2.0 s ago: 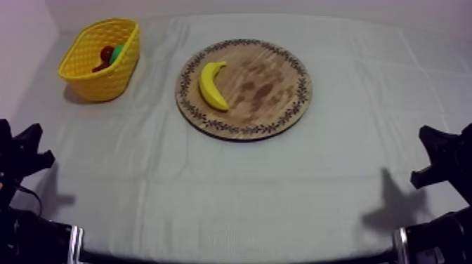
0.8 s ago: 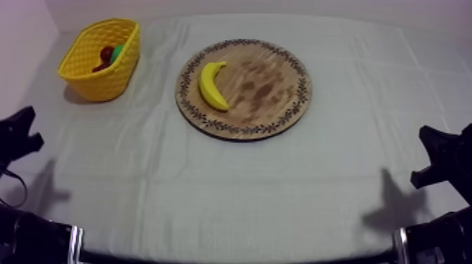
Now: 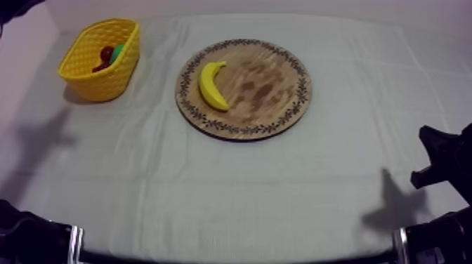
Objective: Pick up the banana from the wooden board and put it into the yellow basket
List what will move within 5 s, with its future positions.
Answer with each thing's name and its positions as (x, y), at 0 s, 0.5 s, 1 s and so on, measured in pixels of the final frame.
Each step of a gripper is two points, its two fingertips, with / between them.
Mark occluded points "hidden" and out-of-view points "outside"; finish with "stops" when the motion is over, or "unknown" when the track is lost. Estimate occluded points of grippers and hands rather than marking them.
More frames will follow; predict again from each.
robot's left gripper: outside outside outside outside (189, 3)/(209, 3) (173, 7)/(215, 6) (174, 49)/(215, 50) (178, 77)/(215, 79) (185, 83)/(219, 84) (194, 82)/(218, 84) (196, 80)/(211, 81)

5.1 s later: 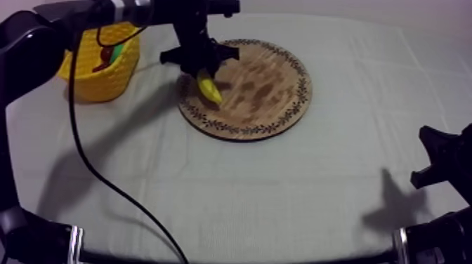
yellow banana: (207, 79) (158, 29) (77, 0) (87, 25) (97, 42) (98, 52) (101, 57) stops
robot's left gripper: (194, 75)/(210, 76) (145, 28)/(162, 28) outside (77, 19)/(90, 19) (91, 43)/(104, 43) (82, 36)/(110, 35) (63, 18)/(75, 16) (31, 13)/(31, 13) (1, 69)/(1, 69) (26, 117)/(26, 117) (36, 125)/(36, 125)

